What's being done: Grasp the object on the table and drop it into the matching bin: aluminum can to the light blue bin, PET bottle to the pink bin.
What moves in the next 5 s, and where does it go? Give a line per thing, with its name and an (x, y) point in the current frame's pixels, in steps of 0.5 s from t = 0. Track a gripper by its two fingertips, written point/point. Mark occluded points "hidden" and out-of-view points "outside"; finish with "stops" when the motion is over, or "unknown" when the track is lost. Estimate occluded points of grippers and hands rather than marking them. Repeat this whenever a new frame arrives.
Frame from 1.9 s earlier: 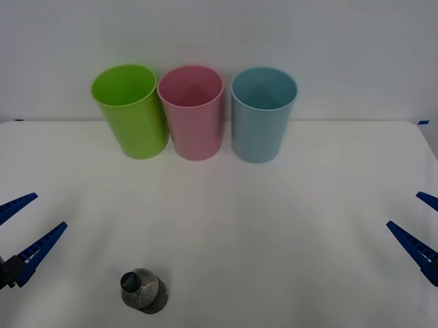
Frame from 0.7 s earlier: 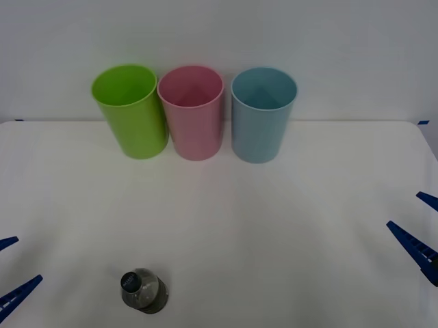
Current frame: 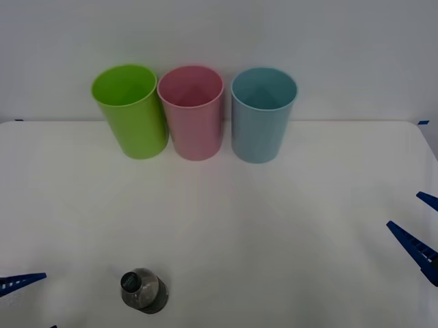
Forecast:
PET bottle with black cap: (144, 291) (144, 291) (144, 291) (144, 291) (144, 291) (144, 291) (141, 289) (131, 284) (115, 273) (86, 241) (76, 180)
robot's left gripper: (51, 323)/(41, 276) (82, 326)/(73, 276) (113, 320)/(103, 272) (136, 315)/(125, 267) (149, 311)/(139, 264) (163, 309)/(151, 262) (160, 296)/(154, 273) (155, 289)/(153, 279) (132, 271)/(128, 262) (106, 236)/(100, 229) (95, 176)/(89, 171)

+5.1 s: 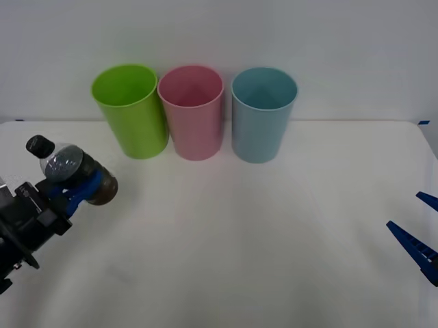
PET bottle with black cap: (75, 172) (73, 123) (90, 76) (117, 44) (143, 26) (156, 21) (165, 20) (173, 20) (188, 90) (196, 119) (194, 122)
robot's left gripper: (95, 168)/(89, 163) (93, 119)/(87, 115) (106, 70)/(100, 68) (135, 41)/(128, 40) (157, 24)/(150, 22) (171, 17)/(164, 15) (180, 21)/(172, 19) (188, 21)/(179, 18) (202, 24)/(168, 15) (197, 29)/(164, 22) (170, 43)/(141, 35)

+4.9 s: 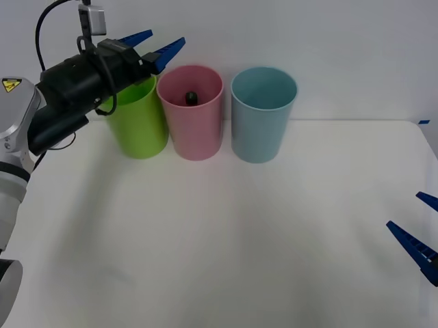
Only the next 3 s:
robot's left gripper: (179, 38)/(149, 31) (139, 69)/(112, 58) (88, 123)/(62, 103) (40, 184)/(12, 155) (5, 236)/outside (1, 265)/outside (16, 273)/outside

